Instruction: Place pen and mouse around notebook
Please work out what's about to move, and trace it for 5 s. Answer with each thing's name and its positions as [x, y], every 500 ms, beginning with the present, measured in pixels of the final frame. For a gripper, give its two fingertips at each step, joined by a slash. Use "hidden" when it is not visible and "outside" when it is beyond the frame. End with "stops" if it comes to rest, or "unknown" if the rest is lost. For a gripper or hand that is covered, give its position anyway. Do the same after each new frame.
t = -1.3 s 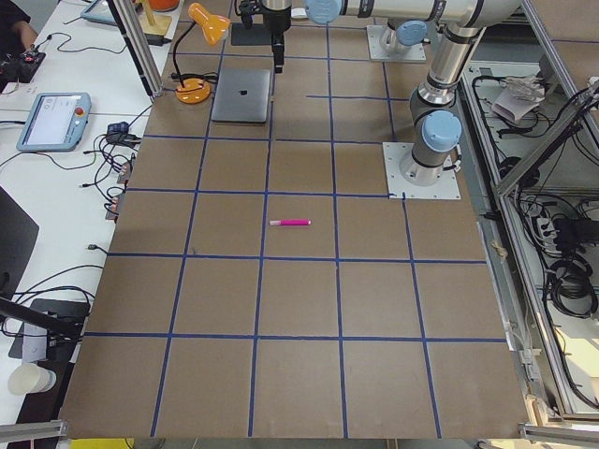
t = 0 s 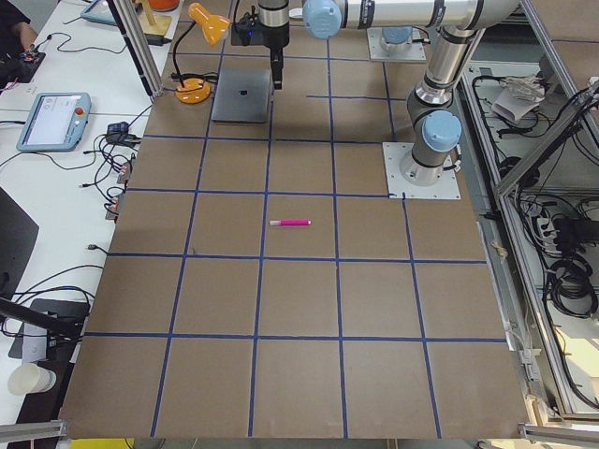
pink pen: [290, 223] [290, 223] [290, 223] [290, 223] [291, 223] [289, 192] [285, 150] [292, 120] [302, 95] stops
white computer mouse: [299, 13] [299, 13] [299, 13] [300, 13] [300, 11] [285, 13] [264, 16] [257, 23] [256, 32] stops
right gripper: [278, 89]/[278, 80] [275, 159]/[275, 148] [278, 201]/[278, 188] [281, 232]/[281, 218] [282, 228]/[282, 220] [282, 196]/[280, 191] [282, 154]/[279, 150] [291, 123]/[287, 121] [304, 97]/[299, 96] [303, 98]/[298, 97] [306, 91]/[293, 88]
left gripper: outside outside outside [303, 18]/[302, 9] [303, 16]/[302, 8] [288, 18]/[287, 10] [266, 21]/[265, 12] [257, 27]/[256, 19] [255, 35]/[254, 27] outside outside

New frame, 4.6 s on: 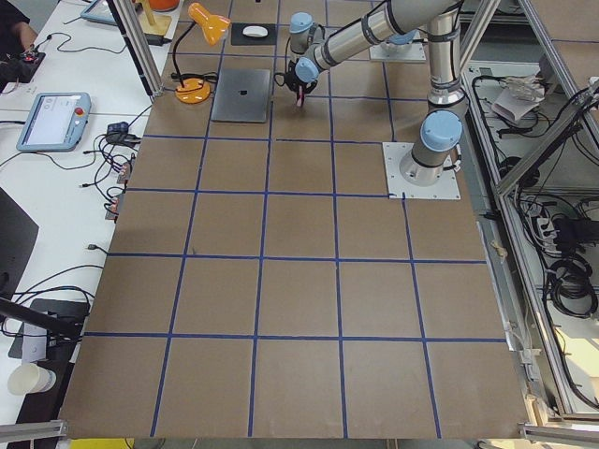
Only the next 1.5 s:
right gripper: [303, 98]/[298, 97] [306, 89]/[292, 86] [308, 84]/[292, 78] [304, 85]/[302, 75]

